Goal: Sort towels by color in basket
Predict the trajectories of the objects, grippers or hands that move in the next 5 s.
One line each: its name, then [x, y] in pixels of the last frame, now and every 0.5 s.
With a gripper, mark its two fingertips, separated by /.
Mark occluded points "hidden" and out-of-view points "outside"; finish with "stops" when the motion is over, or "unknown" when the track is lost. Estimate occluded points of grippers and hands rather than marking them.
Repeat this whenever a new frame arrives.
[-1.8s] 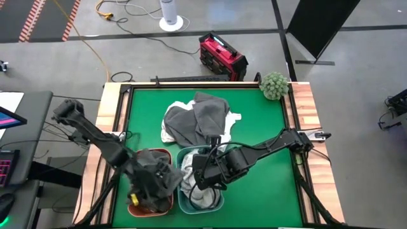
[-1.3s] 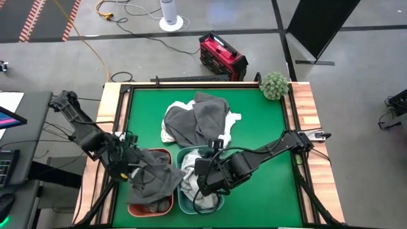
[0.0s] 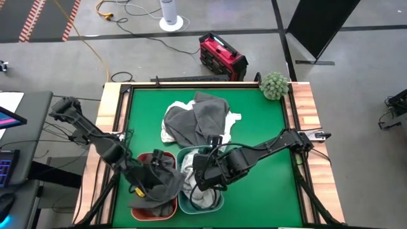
robot's left gripper: [170, 174]/[166, 183] [180, 171]/[176, 180] [161, 188]/[161, 189] [160, 169]/[159, 169] [162, 167]/[159, 172] [156, 156]/[153, 164] [153, 151]/[150, 160] [156, 137]/[155, 147] [159, 136]/[159, 146] [164, 140]/[163, 149] [164, 140]/[163, 149]
robot's right gripper: [200, 155]/[200, 152] [200, 156]/[201, 152] [201, 156]/[202, 153] [201, 158]/[201, 154] [201, 157]/[201, 153] [211, 150]/[211, 146] [225, 139]/[225, 136] [226, 146]/[227, 140] [234, 152]/[236, 141] [220, 144]/[223, 134] [221, 140]/[221, 140]

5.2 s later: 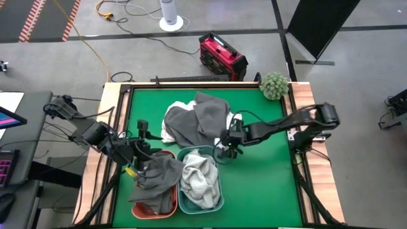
gray towel with white tag: [197, 120] [198, 134] [194, 145] [191, 137] [189, 136] [188, 132] [176, 115] [176, 125] [176, 125] stops
white towel: [223, 127] [225, 158] [218, 172] [214, 149] [216, 153] [213, 151] [209, 148] [218, 152] [205, 169] [197, 170] [195, 176]
robot's left gripper: [163, 140]/[162, 148] [156, 133]/[155, 142] [157, 137]/[156, 147] [182, 133]/[181, 143] [201, 134]/[200, 141] [183, 111]/[183, 111] [158, 95]/[158, 95] [163, 112]/[163, 112] [163, 106]/[164, 114] [155, 106]/[156, 119] [142, 125]/[140, 137]
robot's right gripper: [225, 139]/[225, 139] [215, 148]/[215, 148] [214, 146]/[214, 146] [209, 127]/[209, 126] [210, 132]/[210, 130] [211, 135]/[212, 132] [212, 138]/[213, 135] [216, 141]/[216, 140] [199, 158]/[198, 156] [181, 158]/[180, 157] [188, 171]/[188, 170]

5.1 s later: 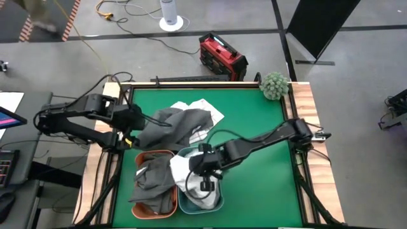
white towel: [194, 177] [204, 178] [200, 175] [199, 174] [199, 172] [198, 170] [198, 170] [198, 170] [198, 172] [200, 171] [202, 171]
robot's left gripper: [141, 127]/[139, 139] [139, 128]/[138, 141] [153, 134]/[150, 147] [173, 145]/[169, 158] [173, 144]/[169, 157] [170, 150]/[165, 164] [168, 154]/[162, 167] [166, 152]/[161, 166] [166, 144]/[163, 158] stops
robot's right gripper: [194, 172]/[194, 171] [207, 177]/[207, 173] [207, 176]/[207, 164] [198, 182]/[198, 172] [202, 176]/[202, 168] [225, 162]/[226, 154] [224, 171]/[223, 162] [227, 162]/[227, 162] [200, 177]/[200, 177] [199, 175]/[199, 173] [204, 172]/[203, 163]

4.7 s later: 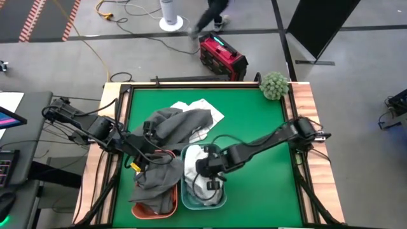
gray towel with white tag: [170, 128] [170, 128] [170, 128] [170, 128] [170, 129] [169, 130] [169, 131] [163, 136] [129, 158] [100, 140] [104, 141]
robot's left gripper: [166, 142]/[162, 156] [164, 142]/[161, 156] [164, 142]/[161, 156] [162, 142]/[159, 155] [164, 129]/[164, 142] [173, 117]/[174, 128] [175, 128]/[175, 133] [170, 135]/[170, 136] [101, 130]/[101, 130] [90, 118]/[90, 119] [77, 114]/[76, 116]
robot's right gripper: [201, 172]/[201, 169] [196, 179]/[195, 167] [200, 179]/[200, 168] [203, 168]/[204, 156] [207, 155]/[210, 144] [205, 148]/[210, 137] [206, 153]/[210, 141] [207, 154]/[211, 143] [205, 146]/[210, 135] [207, 141]/[212, 131] [208, 141]/[213, 131]

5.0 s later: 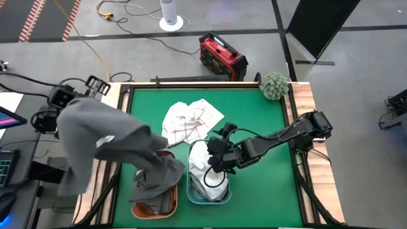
gray towel with white tag: [104, 141] [138, 160] [166, 175] [167, 175] [167, 176] [167, 176] [167, 176] [164, 176] [158, 174] [159, 174] [159, 178]
robot's left gripper: [77, 114]/[76, 116] [152, 158]/[151, 159] [152, 179]/[151, 179] [160, 178]/[159, 180] [165, 172]/[162, 181] [161, 169]/[157, 181] [180, 175]/[176, 185] [178, 180]/[178, 180] [143, 181]/[143, 181] [160, 176]/[160, 176] [161, 183]/[157, 190]

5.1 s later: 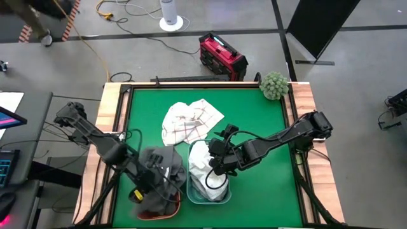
robot's left gripper: [161, 182]/[157, 190] [155, 143]/[153, 150] [163, 144]/[160, 150] [162, 147]/[162, 148] [149, 160]/[149, 160] [141, 143]/[141, 143] [140, 136]/[140, 136] [146, 136]/[146, 136] [148, 186]/[148, 186] [160, 191]/[160, 191] [161, 191]/[161, 191]
robot's right gripper: [209, 142]/[214, 132] [209, 142]/[214, 132] [209, 142]/[214, 132] [209, 142]/[214, 132] [208, 142]/[213, 132] [208, 142]/[213, 132] [188, 168]/[189, 155] [163, 181]/[162, 167] [158, 163]/[159, 151] [179, 183]/[178, 170] [169, 178]/[170, 165]

